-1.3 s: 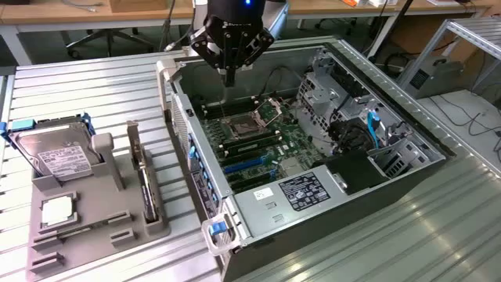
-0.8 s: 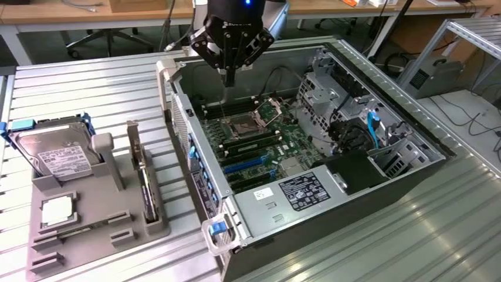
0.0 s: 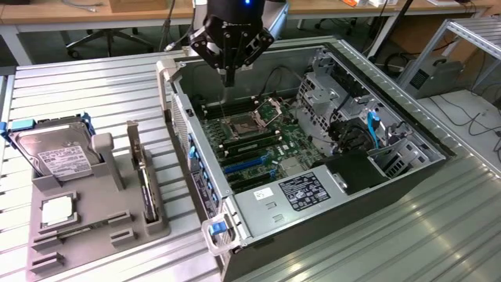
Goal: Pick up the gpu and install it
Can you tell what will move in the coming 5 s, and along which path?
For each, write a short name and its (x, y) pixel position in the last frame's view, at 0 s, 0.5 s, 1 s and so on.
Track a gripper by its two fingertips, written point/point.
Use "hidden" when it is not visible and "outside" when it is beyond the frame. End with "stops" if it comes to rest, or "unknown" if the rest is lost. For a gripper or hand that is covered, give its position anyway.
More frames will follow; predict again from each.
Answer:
gripper: (228, 82)/(228, 82) (224, 83)/(224, 83) (218, 84)/(218, 84) (212, 85)/(212, 85) (207, 86)/(206, 86) (203, 87)/(203, 87) (198, 87)/(197, 87) (191, 89)/(190, 89) (182, 90)/(181, 90) (173, 91)/(173, 91) (164, 93)/(163, 93)

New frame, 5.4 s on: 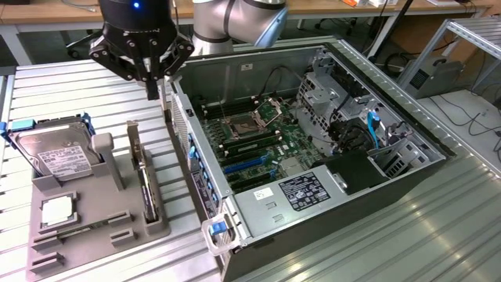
gripper: (154, 95)/(153, 95) (140, 97)/(139, 97) (129, 99)/(129, 99) (129, 99)/(129, 99) (129, 100)/(128, 100) (129, 102)/(129, 102) (130, 105)/(129, 105) (130, 110)/(130, 110) (132, 116)/(131, 116) (133, 122)/(132, 122) (133, 126)/(133, 126)

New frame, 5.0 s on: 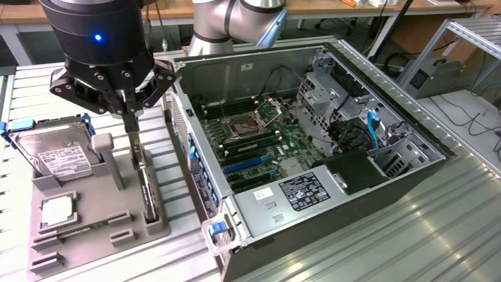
gripper: (133, 126)/(133, 126) (134, 129)/(133, 129) (132, 132)/(131, 132) (130, 134)/(129, 135) (129, 135)/(129, 135) (129, 136)/(129, 136) (130, 136)/(129, 136) (130, 136)/(129, 136) (137, 135)/(122, 137) (144, 133)/(114, 138) (145, 134)/(114, 139)

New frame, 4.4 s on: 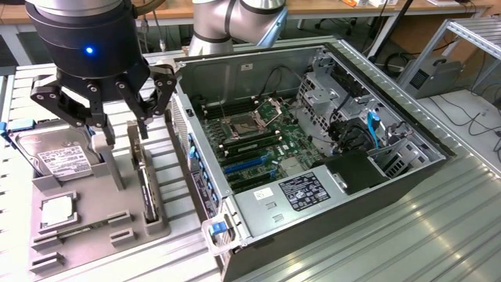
gripper: (142, 134)/(116, 138) (144, 133)/(113, 138) (145, 138)/(115, 143) (147, 142)/(117, 148) (148, 147)/(119, 152) (149, 151)/(120, 156) (150, 155)/(122, 160) (151, 160)/(124, 166) (152, 165)/(126, 171) (153, 169)/(127, 174) (154, 172)/(129, 178)

